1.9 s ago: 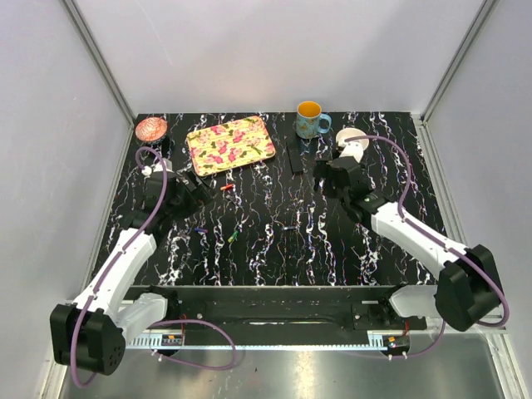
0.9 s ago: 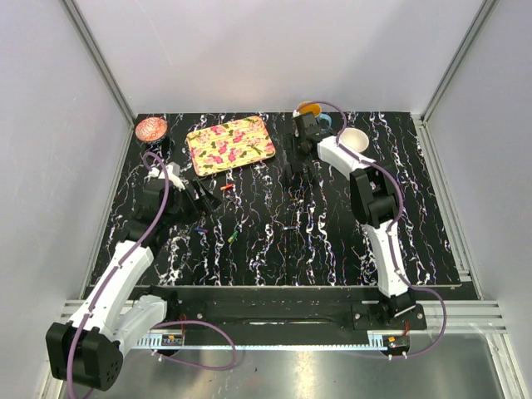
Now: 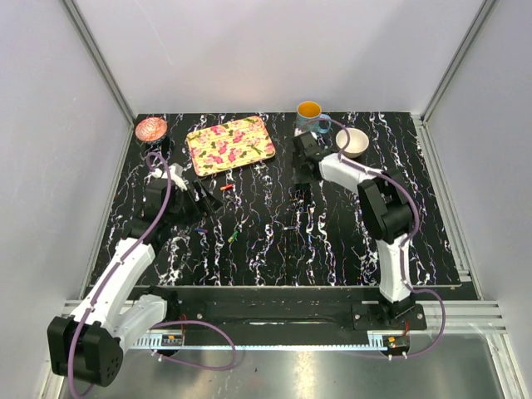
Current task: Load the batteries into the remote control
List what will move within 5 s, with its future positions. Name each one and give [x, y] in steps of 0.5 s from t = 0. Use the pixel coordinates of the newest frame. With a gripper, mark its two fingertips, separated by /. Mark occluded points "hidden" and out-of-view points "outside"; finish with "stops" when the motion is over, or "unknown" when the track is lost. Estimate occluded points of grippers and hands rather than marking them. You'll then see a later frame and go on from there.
black remote control: [300, 173] [271, 209] [269, 219] [269, 225] [269, 226] [269, 226] [269, 226] [267, 222] [259, 187] [255, 181] [254, 182]
black battery cover: [302, 182] [272, 218] [269, 229] [269, 234] [269, 235] [269, 235] [269, 235] [266, 231] [261, 203] [258, 200] [256, 201]
robot's left gripper: [203, 212]/[222, 204] [204, 214]/[222, 203] [206, 216]/[224, 205] [206, 219]/[226, 207] [229, 206]/[256, 201] [256, 209]/[277, 211] [261, 212]/[278, 214] [265, 211]/[275, 212] [258, 174]/[267, 172] [254, 170]/[254, 168] [254, 169]/[253, 168]
robot's right gripper: [299, 180]/[308, 179] [269, 214]/[279, 213] [266, 227]/[276, 228] [261, 230]/[278, 230] [292, 210]/[322, 211] [317, 211]/[347, 213] [314, 214]/[344, 214] [315, 213]/[345, 213] [302, 207]/[330, 206] [277, 197]/[292, 193] [260, 200]/[267, 196]

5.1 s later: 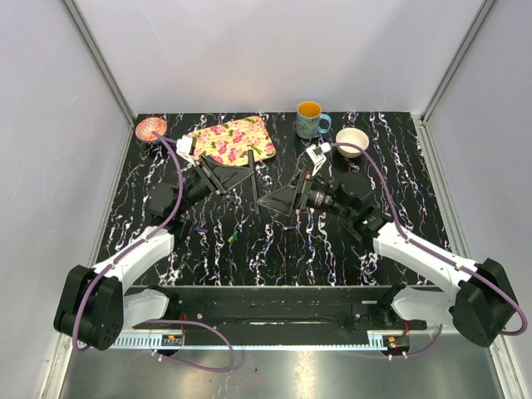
black remote control: [254, 182] [254, 182] [255, 186] [261, 190] [269, 194] [272, 195] [263, 190] [248, 184] [244, 186] [248, 191] [248, 189]
black battery cover: [256, 201] [256, 201] [258, 205] [266, 209] [277, 212] [281, 213] [272, 208] [257, 201] [253, 204] [258, 209] [257, 208]
robot's left gripper: [254, 169]/[253, 168] [254, 169]/[253, 168] [254, 169]/[253, 168] [238, 166]/[252, 161] [260, 186]/[281, 184] [271, 189]/[282, 187] [281, 185]/[285, 185] [257, 174]/[260, 174] [242, 174]/[243, 174] [251, 179]/[253, 179] [252, 177]/[254, 177]
robot's right gripper: [259, 200]/[265, 197] [254, 203]/[258, 202] [254, 205]/[255, 204] [277, 198]/[284, 196] [281, 213]/[289, 210] [279, 214]/[287, 211] [279, 214]/[287, 211] [280, 206]/[302, 199] [274, 193]/[290, 195] [259, 197]/[269, 202] [256, 200]/[263, 204]

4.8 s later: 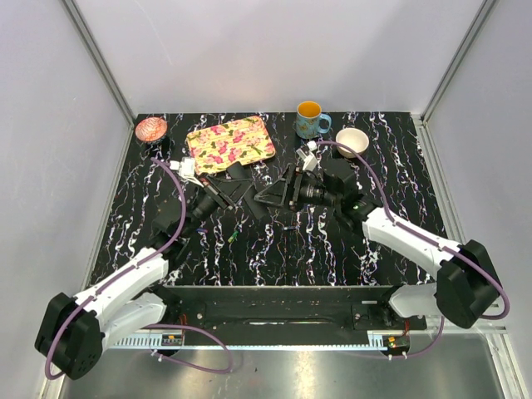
robot's right gripper: [256, 198]/[264, 203] [256, 201]/[262, 205] [255, 201]/[258, 203] [255, 202]/[259, 205] [257, 205]/[260, 208] [259, 209]/[262, 212] [256, 203]/[262, 210] [253, 196]/[256, 202] [252, 195]/[255, 200] [255, 191]/[270, 199] [266, 217]/[290, 207]

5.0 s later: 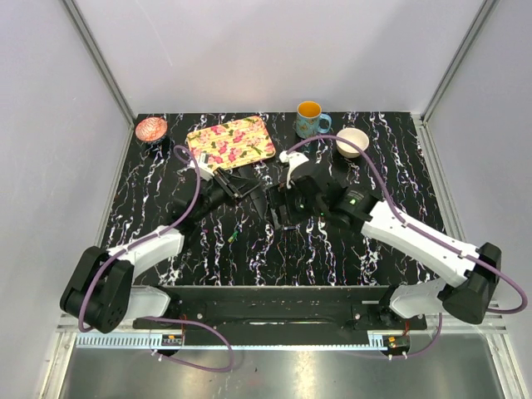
black remote control: [254, 192] [256, 192] [256, 192] [257, 189] [252, 189] [244, 201] [241, 211] [241, 213] [241, 215] [237, 213] [231, 213]
black battery cover: [261, 208] [263, 209] [263, 209] [265, 208] [280, 213] [309, 217] [325, 219] [325, 221] hidden hidden hidden
robot's left gripper: [259, 183]/[260, 181] [261, 181]/[262, 179] [261, 181]/[262, 179] [261, 181]/[262, 179] [255, 179]/[257, 177] [245, 190]/[246, 189] [244, 199]/[246, 198] [245, 202]/[247, 201] [245, 204]/[246, 203] [243, 203]/[244, 202] [233, 199]/[234, 198]
robot's right gripper: [267, 218]/[291, 208] [259, 215]/[281, 204] [263, 215]/[275, 209] [264, 215]/[274, 209] [271, 215]/[281, 210] [320, 218]/[330, 216] [321, 225]/[331, 224] [315, 225]/[336, 225] [306, 208]/[327, 208] [287, 221]/[306, 218] [274, 220]/[291, 217]

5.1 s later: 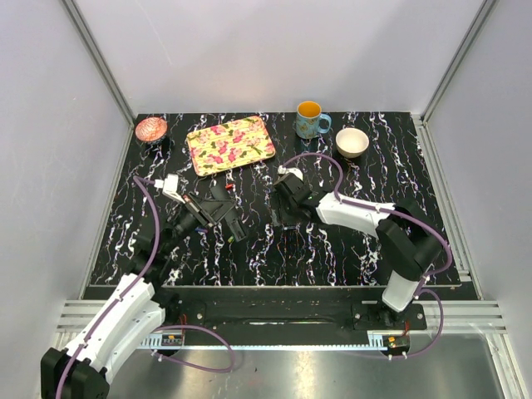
dark blue battery: [289, 228] [289, 228] hidden hidden hidden [310, 199] [307, 200] [302, 200] [296, 200] [293, 204] [291, 207]
robot's right gripper: [276, 220]/[296, 217] [282, 226]/[301, 223] [286, 227]/[300, 225] [284, 226]/[301, 225] [289, 228]/[299, 227] [292, 216]/[301, 219] [300, 192]/[306, 200] [298, 193]/[303, 201] [296, 192]/[304, 203] [299, 191]/[311, 200] [293, 201]/[303, 197]

